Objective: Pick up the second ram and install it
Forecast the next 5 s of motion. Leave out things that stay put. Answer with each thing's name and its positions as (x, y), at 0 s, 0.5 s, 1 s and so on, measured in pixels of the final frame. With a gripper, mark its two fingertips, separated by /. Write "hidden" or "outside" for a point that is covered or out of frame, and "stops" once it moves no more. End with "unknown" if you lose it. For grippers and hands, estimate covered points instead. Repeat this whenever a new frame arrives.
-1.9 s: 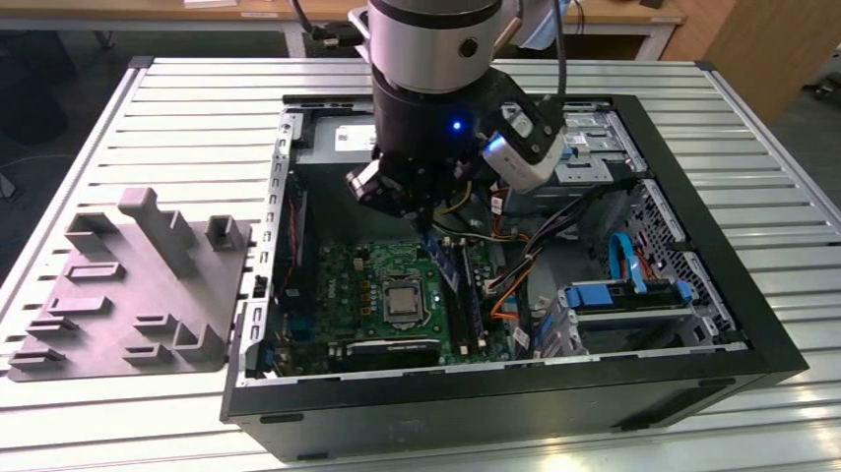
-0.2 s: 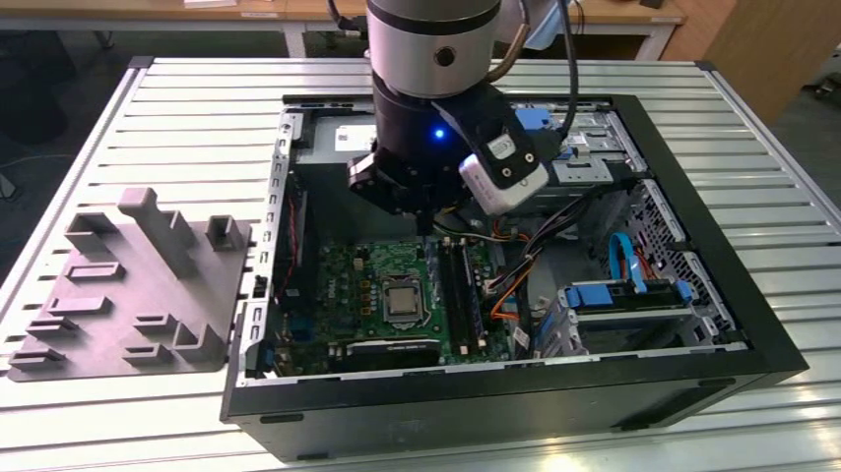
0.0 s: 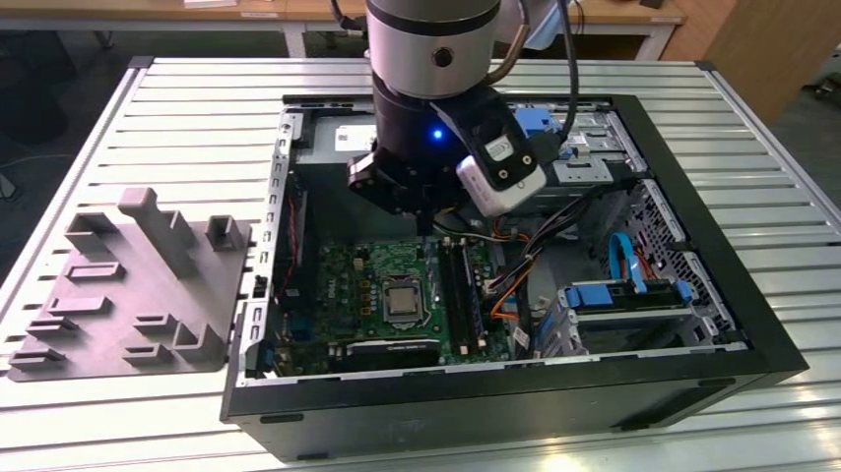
RAM stick: (427, 258) (427, 258) (432, 260) (439, 264) (445, 271) (449, 277) (452, 282) (455, 286) (457, 290) (459, 294) (460, 298)
gripper: (428, 236)/(426, 236) (428, 236)/(426, 236) (431, 237)/(430, 237) (440, 240)/(438, 240) (443, 246)/(442, 246) (447, 252)/(445, 252) (451, 256)/(450, 257) (454, 260)/(453, 260) (457, 263)/(455, 263) (461, 267)/(459, 267) (461, 271)/(460, 271)

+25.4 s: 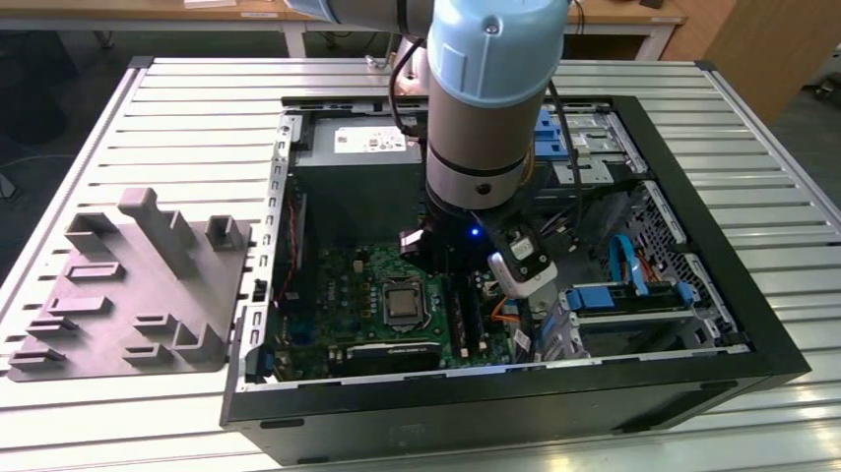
gripper: (460, 288)/(459, 288) (460, 289)/(459, 289) (460, 289)/(458, 289) (459, 290)/(458, 290) (459, 290)/(458, 290) (462, 289)/(455, 290) (465, 288)/(452, 289) (467, 279)/(454, 280) stops

